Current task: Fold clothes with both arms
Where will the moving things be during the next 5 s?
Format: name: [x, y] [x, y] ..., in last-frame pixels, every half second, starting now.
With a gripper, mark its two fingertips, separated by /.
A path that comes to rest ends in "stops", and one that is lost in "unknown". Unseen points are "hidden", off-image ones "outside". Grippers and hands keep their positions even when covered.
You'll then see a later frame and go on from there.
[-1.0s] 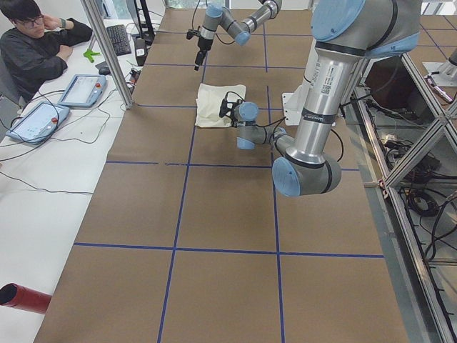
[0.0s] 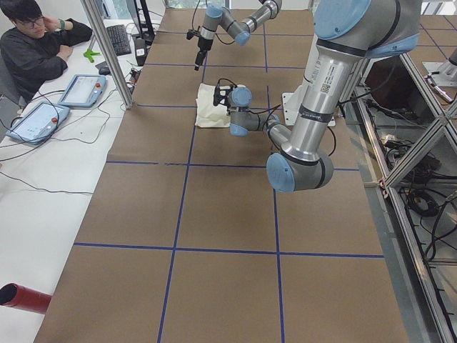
robot's left gripper: [228, 110]/[230, 93] [231, 116]/[233, 100] [232, 121]/[234, 105] [232, 119]/[233, 103] [224, 112]/[226, 95] [216, 111]/[221, 96] [199, 140]/[211, 128] [193, 203]/[206, 184] [219, 238]/[229, 215] [227, 248]/[234, 224] [228, 251]/[235, 226]
robot's right gripper: [197, 71]/[201, 66] [197, 71]/[201, 66] [197, 71]/[201, 66] [197, 71]/[201, 66] [195, 61]/[198, 54] [196, 33]/[197, 25] [211, 7]/outside [235, 4]/outside [241, 7]/[242, 2] stops

